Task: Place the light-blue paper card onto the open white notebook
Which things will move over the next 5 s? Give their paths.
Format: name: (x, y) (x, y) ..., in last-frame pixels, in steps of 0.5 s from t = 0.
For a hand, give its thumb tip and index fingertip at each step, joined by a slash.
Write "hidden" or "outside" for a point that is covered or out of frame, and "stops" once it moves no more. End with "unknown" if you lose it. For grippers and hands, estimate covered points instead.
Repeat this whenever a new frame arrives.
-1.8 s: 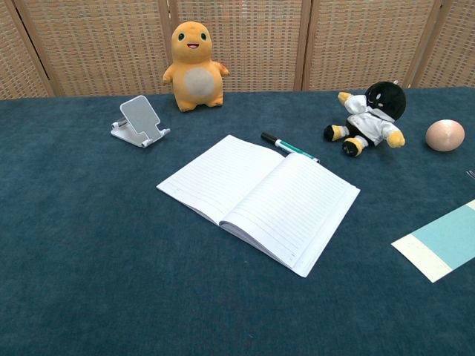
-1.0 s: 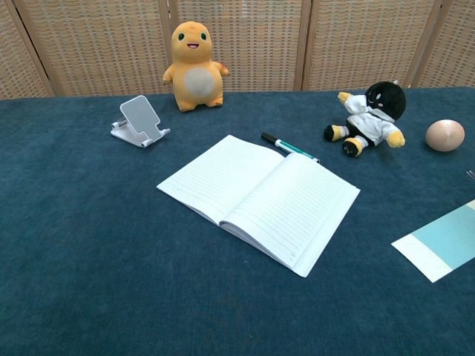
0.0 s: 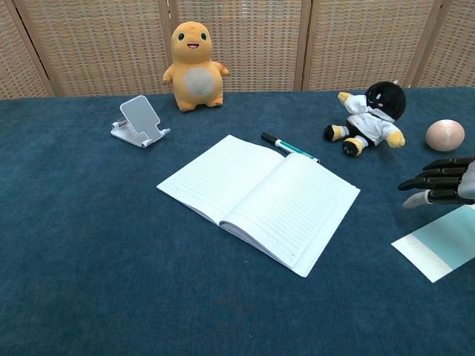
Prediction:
light-blue paper card: (456, 238) (456, 238) (456, 238) (456, 238) (456, 238) (456, 238) (454, 238) (450, 226) (426, 176) (359, 97) (287, 112)
five-fingered robot hand: (474, 241)/(404, 205) (474, 248)/(408, 216) (474, 249)/(407, 220) (474, 251)/(406, 221) (474, 254)/(406, 223) (474, 257)/(407, 226) (473, 260)/(409, 229) (469, 251)/(408, 220) (448, 201)/(390, 169) (379, 122)/(325, 93) (304, 130)/(256, 112)

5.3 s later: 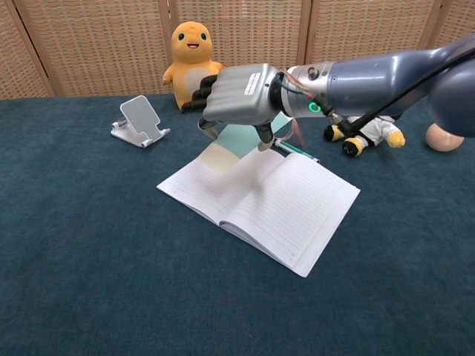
light-blue paper card: (244, 136) (243, 162) (240, 177) (235, 176) (235, 176) (235, 176) (235, 178) (236, 182) (235, 184) (239, 180) (238, 179)
five-fingered robot hand: (260, 149)/(216, 138) (261, 170)/(217, 162) (260, 180)/(214, 175) (256, 171)/(177, 149) (248, 139)/(207, 140) (255, 158)/(221, 161) (262, 167)/(231, 170) (268, 175)/(235, 178) (271, 178)/(237, 181) (276, 175)/(242, 178) (270, 168)/(236, 171)

